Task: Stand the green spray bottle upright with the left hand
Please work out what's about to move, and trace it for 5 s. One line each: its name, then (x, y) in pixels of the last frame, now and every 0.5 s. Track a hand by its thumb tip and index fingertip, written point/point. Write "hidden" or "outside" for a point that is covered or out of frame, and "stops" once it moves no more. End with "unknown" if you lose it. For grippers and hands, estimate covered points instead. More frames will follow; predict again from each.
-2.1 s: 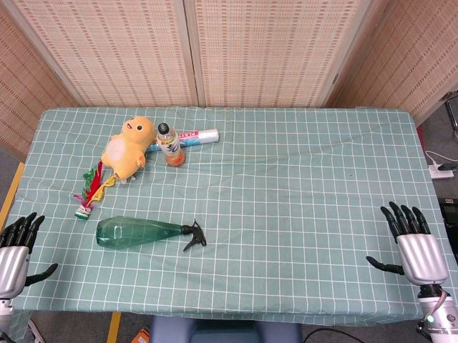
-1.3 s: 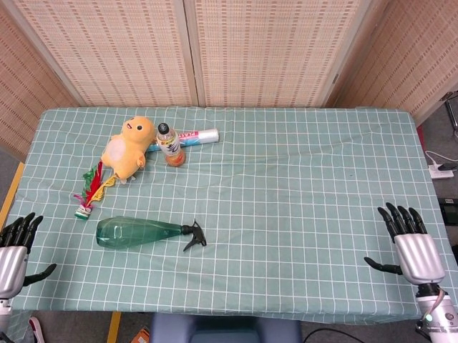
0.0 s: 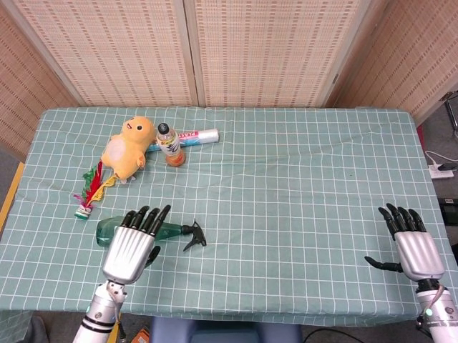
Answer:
green spray bottle: (143, 233) (143, 233) (143, 233) (143, 233) (142, 231) (141, 230) (138, 229) (138, 227) (141, 220) (148, 204) (161, 201)
left hand: (159, 247)/(170, 206) (177, 237)/(190, 198) (163, 233)/(172, 195) (167, 233)/(175, 197) (167, 234)/(172, 202) (167, 234)/(172, 207) (166, 233)/(170, 211) (165, 231)/(169, 214) (167, 227)/(171, 211) (160, 214)/(167, 191) (169, 210)/(157, 182)

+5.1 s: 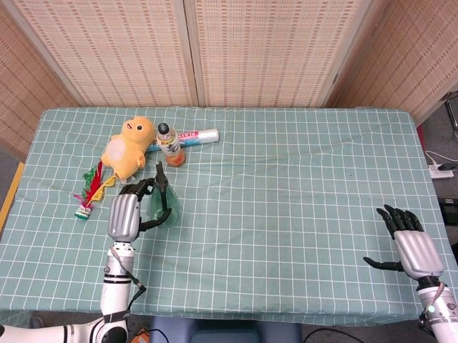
green spray bottle: (164, 200) (163, 189) (164, 191) (164, 194) stops
left hand: (170, 209)/(155, 180) (167, 198)/(148, 171) (169, 200)/(153, 174) (169, 201)/(154, 175) (169, 202)/(152, 176) (170, 204)/(154, 177) (170, 205)/(149, 166) (167, 206)/(144, 166) (162, 207)/(139, 165) (147, 208)/(125, 164) (98, 219)/(93, 187)

